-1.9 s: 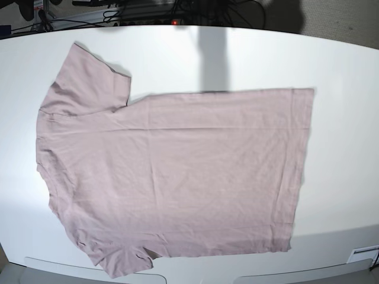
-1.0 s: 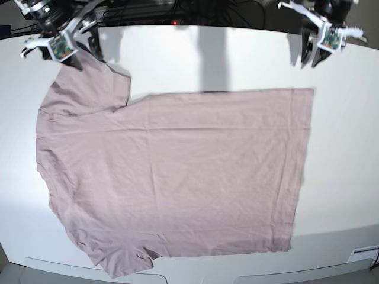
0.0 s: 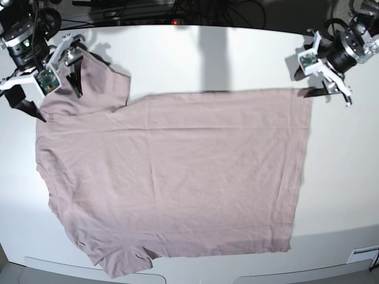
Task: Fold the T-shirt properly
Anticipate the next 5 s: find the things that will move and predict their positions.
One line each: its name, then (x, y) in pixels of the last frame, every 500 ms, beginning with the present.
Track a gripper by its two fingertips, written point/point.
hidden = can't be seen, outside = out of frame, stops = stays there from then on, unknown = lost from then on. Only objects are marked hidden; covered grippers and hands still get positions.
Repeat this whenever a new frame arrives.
robot's left gripper: (302, 91)/(295, 75) (288, 96)/(285, 81) (320, 96)/(319, 83) (312, 92)/(313, 78) (300, 90)/(299, 77) (304, 94)/(304, 81) (305, 85)/(305, 84) (312, 87)/(311, 87) (306, 86)/(306, 85) stops
robot's right gripper: (82, 91)/(52, 115) (70, 82)/(42, 104) (69, 81)/(41, 103) (68, 81)/(41, 102) (68, 81)/(41, 102) (68, 80)/(40, 102) (73, 66)/(51, 93) (72, 60)/(53, 89) (88, 29)/(75, 55) (111, 25)/(99, 51) (130, 28)/(116, 54)

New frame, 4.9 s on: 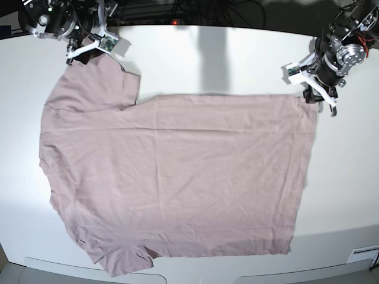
robot's left gripper: (306, 85)/(306, 85) (306, 85)/(306, 84) (306, 85)/(306, 84) (306, 85)/(306, 84) (306, 85)/(306, 84) (306, 85)/(306, 84) (309, 85)/(309, 84) (312, 86)/(312, 86) (310, 96)/(310, 95) (298, 124)/(298, 124) (296, 148)/(296, 147)
robot's right gripper: (125, 22)/(112, 49) (106, 43)/(92, 68) (87, 41)/(76, 67) (83, 49)/(72, 73) (81, 52)/(78, 60) (82, 53)/(81, 55) (85, 52)/(84, 53) (80, 71)/(80, 72) (67, 88)/(67, 89) (65, 102)/(64, 103) (52, 122)/(51, 123)

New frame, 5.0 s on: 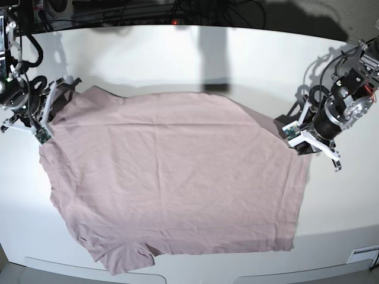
pink T-shirt: (169, 170) (168, 175) (167, 184) (166, 191) (166, 191) (166, 192) stops
robot's left gripper: (296, 148)/(296, 147) (291, 152)/(291, 152) (293, 170)/(292, 169) (296, 173)/(296, 172) (292, 170)/(291, 169) (290, 180)/(289, 179) (298, 174)/(297, 173) (294, 176)/(293, 176) (291, 185)/(290, 184) (295, 196)/(288, 186) (290, 204)/(282, 195)
robot's right gripper: (52, 122)/(51, 123) (59, 144)/(58, 145) (68, 166)/(68, 166) (61, 179)/(60, 179) (61, 180)/(60, 180) (57, 183)/(56, 184) (57, 184)/(56, 185) (62, 184)/(61, 185) stops

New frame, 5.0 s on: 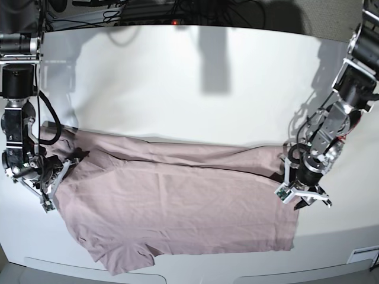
robot's left gripper: (290, 204)/(282, 195) (317, 234)/(307, 228) (281, 177)/(271, 169) (278, 179)/(268, 172) (279, 178)/(269, 171) (278, 173)/(269, 167) (278, 173)/(269, 166) (278, 172)/(268, 166) (276, 170)/(266, 165) (275, 166)/(264, 162) (282, 157)/(271, 154)
robot's right gripper: (62, 182)/(61, 182) (61, 181)/(60, 182) (61, 181)/(60, 182) (61, 183)/(61, 183) (71, 203)/(60, 208) (79, 177)/(65, 186) (105, 167)/(90, 175) (80, 166)/(65, 167) (78, 157)/(63, 159) (86, 149)/(71, 153) (80, 130)/(65, 135)

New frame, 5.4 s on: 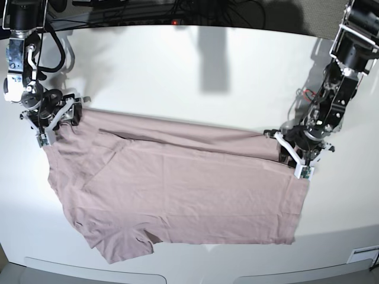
pink T-shirt: (166, 179) (175, 154) (177, 140) (179, 126) (181, 114) (183, 112) stops
robot's left gripper: (285, 147)/(274, 144) (295, 111)/(285, 108) (304, 85)/(294, 81) (302, 72)/(291, 69) (302, 67)/(291, 63) (301, 57)/(290, 54) (299, 55)/(288, 49) (301, 63)/(290, 58) (302, 64)/(291, 59) (301, 64)/(290, 58) (305, 80)/(294, 75)
robot's right gripper: (83, 112)/(67, 119) (87, 83)/(71, 91) (89, 56)/(74, 65) (74, 44)/(57, 52) (70, 52)/(53, 60) (70, 52)/(53, 61) (72, 63)/(54, 72) (72, 66)/(55, 76) (72, 66)/(55, 76) (73, 73)/(55, 83) (76, 90)/(57, 100)

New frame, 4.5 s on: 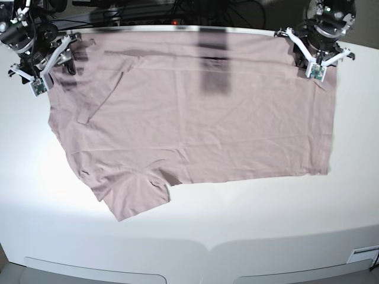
robot's left gripper: (301, 64)/(290, 58) (305, 80)/(294, 75) (300, 93)/(288, 89) (296, 108)/(285, 104) (297, 94)/(286, 91) (299, 87)/(287, 83) (300, 107)/(287, 103) (331, 169)/(320, 165) (334, 166)/(326, 166) (315, 164)/(307, 164) (320, 163)/(320, 163)
robot's right gripper: (73, 73)/(55, 83) (76, 90)/(57, 100) (76, 92)/(57, 102) (79, 105)/(60, 114) (79, 105)/(60, 114) (79, 105)/(60, 114) (79, 107)/(60, 116) (79, 111)/(60, 120) (78, 110)/(60, 119) (78, 113)/(59, 122) (70, 137)/(53, 141)

